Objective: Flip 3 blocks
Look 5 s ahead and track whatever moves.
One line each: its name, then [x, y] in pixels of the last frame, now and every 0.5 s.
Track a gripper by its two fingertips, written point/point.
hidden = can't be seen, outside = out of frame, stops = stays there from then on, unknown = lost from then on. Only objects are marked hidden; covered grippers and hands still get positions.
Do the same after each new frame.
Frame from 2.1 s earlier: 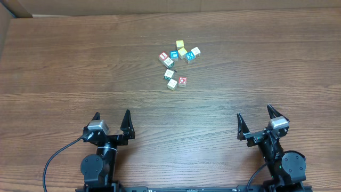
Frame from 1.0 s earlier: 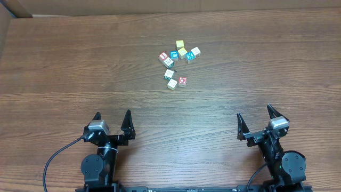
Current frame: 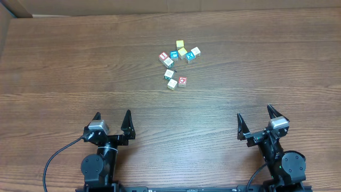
robot's right gripper: [239, 114]/[267, 106] [239, 114]/[267, 106] [239, 114]/[267, 106] [239, 114]/[267, 106] [239, 114]/[267, 106] [239, 114]/[267, 106] [239, 114]/[267, 106] [239, 114]/[267, 106] [235, 118]/[261, 109] [259, 109]/[294, 98] [237, 79]/[267, 74]

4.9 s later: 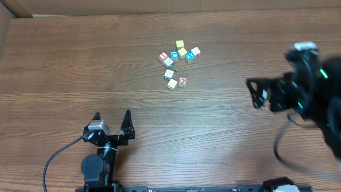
wooden block with red letter face: [182, 82] [182, 82] [182, 82] [182, 82] [182, 82] hidden hidden hidden [203, 128] stops
robot's right gripper: [248, 81]/[281, 75] [210, 79]/[221, 81] [184, 81]/[199, 83] [178, 78]/[195, 79] [180, 78]/[197, 79] [178, 81]/[192, 83] [188, 89]/[194, 89] [186, 103]/[193, 104] [179, 109]/[203, 111] [191, 123]/[213, 125] [193, 125]/[204, 127]

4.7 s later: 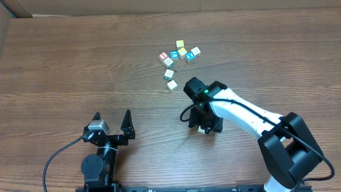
wooden block with red letter face: [202, 129] [200, 128] [198, 127] [194, 118] hidden hidden hidden hidden hidden hidden hidden
robot's right gripper: [195, 127]/[211, 130] [192, 122]/[203, 124] [197, 125]/[205, 127] [193, 115]/[199, 117] [189, 106]/[196, 107] [185, 106]/[203, 108] [191, 110]/[204, 112] [189, 108]/[198, 109] [190, 110]/[197, 111] [190, 115]/[197, 117] [188, 116]/[196, 117]

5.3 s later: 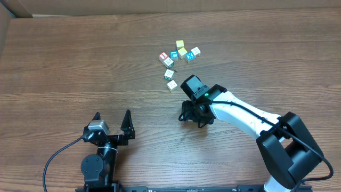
robot's right gripper: [184, 117]/[200, 119] [173, 78]/[198, 79] [163, 87]/[182, 84] [164, 84]/[178, 81] [173, 88]/[178, 87] [170, 86]/[186, 84] [167, 92]/[187, 91] [178, 102]/[198, 100] [181, 104]/[195, 102] [183, 106]/[197, 104] [184, 106]/[196, 104]

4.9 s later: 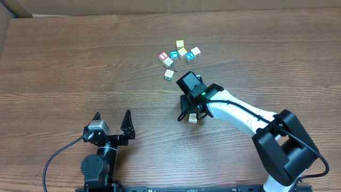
cream wooden block with blue letter face: hidden hidden hidden [170, 92] hidden hidden hidden [157, 177] [157, 177] hidden hidden
robot's right gripper: [184, 106]/[195, 105] [186, 105]/[193, 105] [177, 96]/[188, 95] [169, 92]/[189, 91] [163, 90]/[180, 87] [174, 92]/[178, 92] [154, 106]/[179, 100] [168, 119]/[182, 116] [158, 164]/[175, 158] [153, 176]/[175, 167] [153, 182]/[170, 173]

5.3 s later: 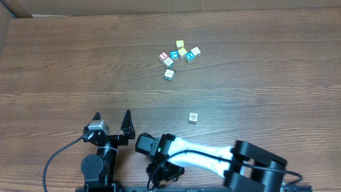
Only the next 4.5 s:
cream wooden block with blue letter face: hidden hidden hidden [165, 161] [163, 165] [162, 165] [160, 165] stops
robot's right gripper: [155, 185]/[170, 177] [163, 168]/[174, 165] [163, 152]/[173, 150] [158, 156]/[172, 153] [159, 157]/[172, 155] [154, 166]/[175, 164] [156, 164]/[169, 162] [158, 156]/[168, 155] [160, 153]/[161, 153] [159, 161]/[159, 161]

